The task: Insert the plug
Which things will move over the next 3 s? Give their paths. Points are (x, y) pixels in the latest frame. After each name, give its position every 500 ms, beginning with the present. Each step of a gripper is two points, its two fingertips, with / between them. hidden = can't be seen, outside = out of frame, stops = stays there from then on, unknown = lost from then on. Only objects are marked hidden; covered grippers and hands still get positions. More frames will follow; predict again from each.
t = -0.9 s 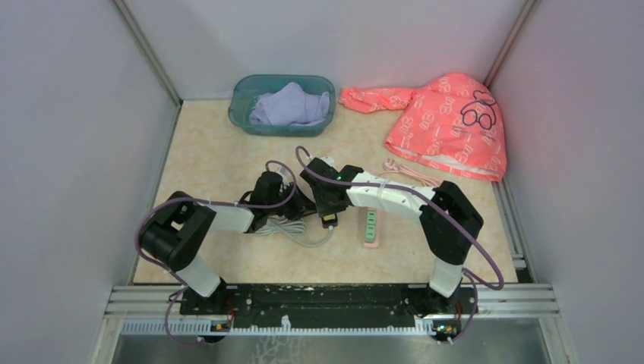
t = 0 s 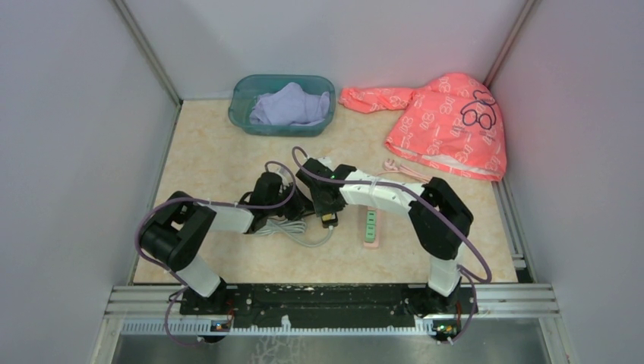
robot's left gripper: (317, 210)/(320, 208) (307, 209)/(311, 206) (287, 204)/(296, 198) (276, 205)/(287, 199) (266, 205)/(283, 197) (253, 198)/(276, 188) (221, 175)/(249, 167)
robot's right gripper: (323, 213)/(330, 211) (324, 214)/(331, 212) (325, 215)/(332, 213) (325, 215)/(332, 213) (325, 210)/(335, 208) (325, 196)/(349, 192) (368, 162)/(401, 162)

